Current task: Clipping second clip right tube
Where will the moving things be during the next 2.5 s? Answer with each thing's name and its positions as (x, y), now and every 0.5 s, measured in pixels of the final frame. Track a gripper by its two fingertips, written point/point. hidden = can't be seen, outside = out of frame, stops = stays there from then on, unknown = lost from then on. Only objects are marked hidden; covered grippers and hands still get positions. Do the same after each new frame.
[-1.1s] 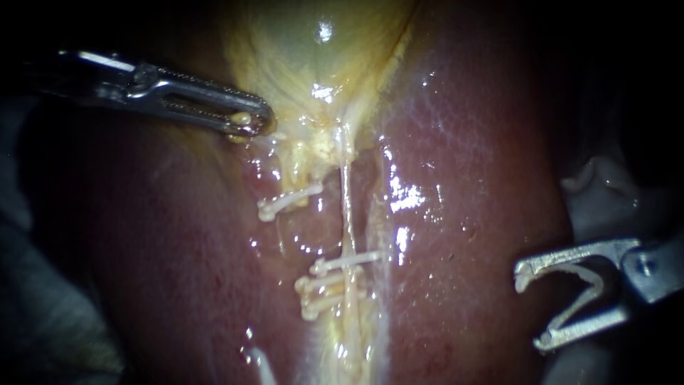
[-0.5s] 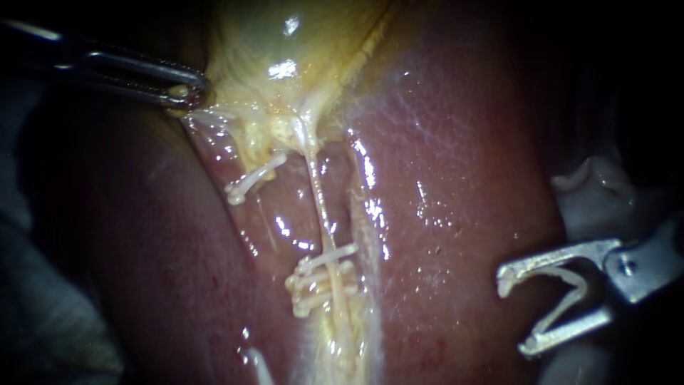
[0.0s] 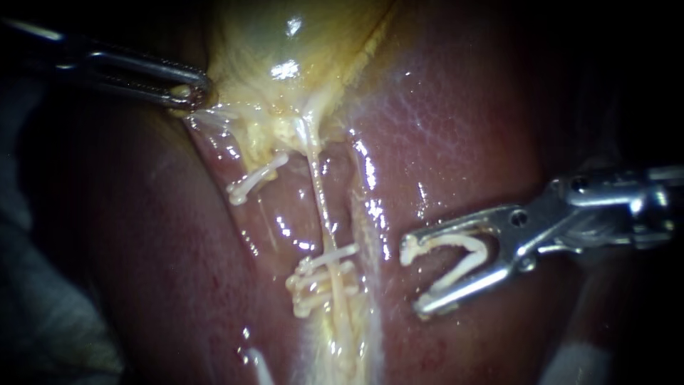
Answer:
white surgical clip: (448, 268) (405, 235) (367, 230) (350, 236) (336, 245) (323, 253)
right gripper: (404, 243)/(419, 312) (372, 215)/(374, 268) (340, 214)/(329, 257) (321, 226)/(310, 261) (305, 241)/(298, 267) (289, 255)/(287, 273)

